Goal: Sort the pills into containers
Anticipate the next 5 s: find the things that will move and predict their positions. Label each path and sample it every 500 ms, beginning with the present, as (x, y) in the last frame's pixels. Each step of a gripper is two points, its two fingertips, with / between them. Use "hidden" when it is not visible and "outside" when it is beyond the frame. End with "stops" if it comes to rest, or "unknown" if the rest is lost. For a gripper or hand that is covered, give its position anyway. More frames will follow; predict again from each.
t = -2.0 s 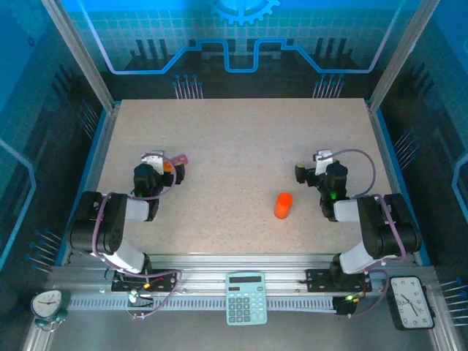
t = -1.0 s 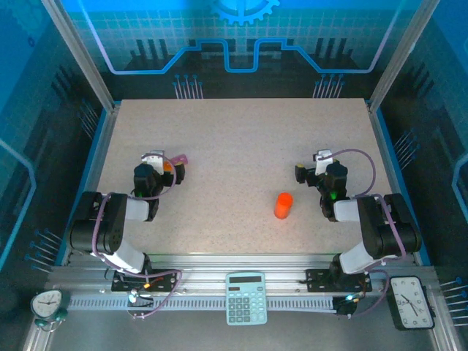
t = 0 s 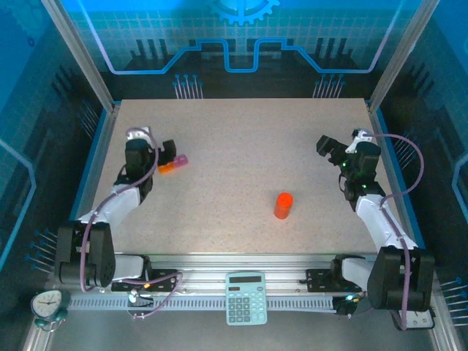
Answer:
orange and pink pill organizer: (173, 164) (173, 164) (173, 164) (173, 164) (186, 160) (199, 156) (225, 158) (244, 159) stops
robot's left gripper: (143, 148)/(168, 143) (151, 164)/(171, 150) (155, 173)/(173, 158) (156, 166)/(175, 152) (164, 165)/(181, 151) (184, 155)/(202, 143) (213, 154)/(232, 146) (227, 159)/(247, 153) (211, 156)/(231, 149) (184, 162)/(203, 151) (178, 169)/(196, 156)
robot's right gripper: (324, 138)/(345, 147) (283, 152)/(302, 156) (283, 161)/(305, 164) (284, 165)/(307, 169) (283, 168)/(305, 171) (279, 171)/(301, 173) (277, 172)/(299, 174) (275, 177)/(298, 178) (272, 191)/(297, 185) (247, 164)/(270, 160) (224, 141)/(243, 141)

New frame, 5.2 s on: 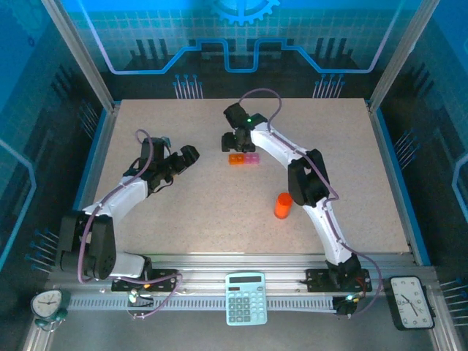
orange and pink pill organizer: (244, 159) (242, 166) (240, 172) (238, 179) (236, 179) (236, 179) (238, 179) (234, 173) (226, 163) stops
robot's left gripper: (179, 169)/(196, 155) (181, 167)/(196, 153) (181, 168)/(197, 154) (181, 168)/(197, 154) (181, 169)/(197, 155) (181, 169)/(197, 155) (181, 169)/(197, 155) (183, 168)/(197, 153) (201, 155)/(210, 141) (209, 155)/(218, 142) (212, 155)/(221, 142)
robot's right gripper: (227, 148)/(244, 148) (234, 156)/(251, 157) (233, 161)/(249, 164) (226, 176)/(244, 179) (228, 184)/(247, 180) (230, 184)/(245, 179) (233, 185)/(246, 181) (234, 184)/(242, 181) (223, 169)/(231, 167) (221, 172)/(229, 170) (220, 172)/(227, 170)

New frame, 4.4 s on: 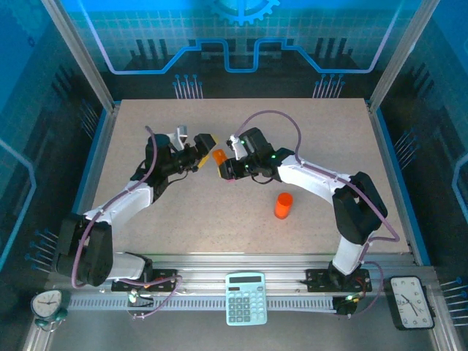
orange and pink pill organizer: (224, 165) (224, 166) (224, 166) (224, 167) (227, 173) (231, 186) (232, 190) (235, 186) (238, 183) stops
robot's left gripper: (208, 155)/(217, 142) (212, 155)/(220, 143) (214, 155)/(223, 142) (220, 149)/(228, 137) (191, 147)/(200, 132) (187, 155)/(197, 139) (187, 156)/(197, 139) (189, 155)/(198, 139) (195, 159)/(211, 146) (199, 173)/(222, 169) (199, 181)/(223, 182)
robot's right gripper: (221, 172)/(229, 170) (220, 172)/(227, 170) (220, 172)/(228, 170) (220, 174)/(227, 172) (225, 181)/(232, 177) (231, 193)/(236, 187) (233, 200)/(242, 188) (247, 192)/(258, 178) (252, 177)/(267, 168) (243, 176)/(259, 168) (241, 180)/(257, 172)

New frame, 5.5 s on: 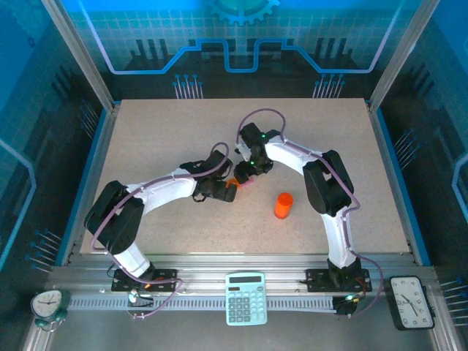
robot's left gripper: (205, 188)/(229, 194) (207, 185)/(231, 192) (204, 183)/(228, 190) (198, 179)/(221, 183) (196, 177)/(220, 180) (202, 169)/(226, 170) (204, 176)/(227, 175) (211, 181)/(234, 180) (212, 183)/(234, 182) (212, 188)/(235, 187) (217, 190)/(239, 190)
robot's right gripper: (241, 180)/(257, 172) (241, 181)/(256, 173) (241, 181)/(256, 173) (240, 181)/(256, 173) (240, 181)/(255, 174) (240, 180)/(255, 173) (242, 167)/(258, 161) (244, 172)/(260, 166) (247, 175)/(263, 169) (252, 171)/(270, 166) (273, 151)/(298, 151)

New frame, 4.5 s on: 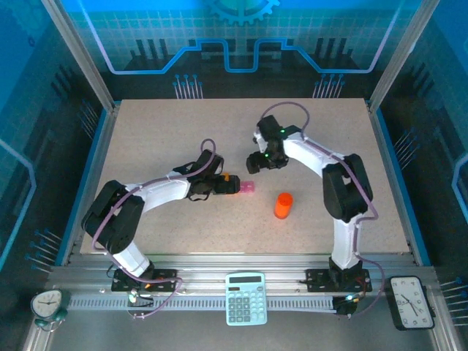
orange and pink pill organizer: (238, 187) (241, 187) (243, 187) (247, 187) (251, 187) stops
orange pill bottle: (283, 205) (283, 205) (283, 205) (283, 205) (283, 205) (283, 205) (283, 205) (282, 205) (278, 192) (270, 154) (260, 141)
robot's left gripper: (212, 188)/(235, 187) (217, 190)/(240, 190) (225, 189)/(248, 189) (232, 187)/(254, 188) (235, 186)/(258, 187) (226, 171)/(249, 172) (207, 173)/(230, 171) (203, 176)/(226, 173) (199, 175)/(222, 172) (211, 152)/(233, 155) (230, 143)/(247, 159)
robot's right gripper: (253, 170)/(270, 166) (273, 151)/(299, 151) (286, 151)/(313, 153) (287, 164)/(313, 167) (284, 171)/(309, 174) (279, 180)/(302, 182) (273, 200)/(298, 195) (276, 207)/(290, 202) (274, 197)/(286, 193) (268, 148)/(280, 146) (258, 136)/(268, 135)

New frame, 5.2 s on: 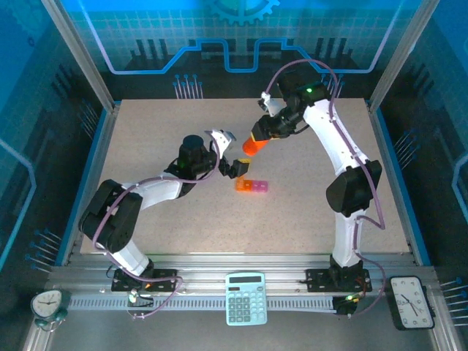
orange pill bottle: (256, 143) (250, 145) (245, 147) (244, 148) (244, 149) (244, 148) (244, 145) (244, 143) stops
robot's left gripper: (235, 142)/(250, 160) (239, 142)/(251, 160) (241, 145)/(249, 158) (242, 146)/(250, 160) (244, 150)/(250, 161) (243, 151)/(249, 160) (242, 145)/(248, 153) stops
robot's right gripper: (254, 140)/(265, 139) (245, 144)/(254, 143) (244, 145)/(253, 145) (243, 148)/(252, 147) (242, 149)/(252, 148) (253, 141)/(268, 143) (256, 128)/(271, 135) (242, 123)/(257, 130) (243, 128)/(252, 131) (243, 127)/(250, 127) (250, 121)/(263, 123)

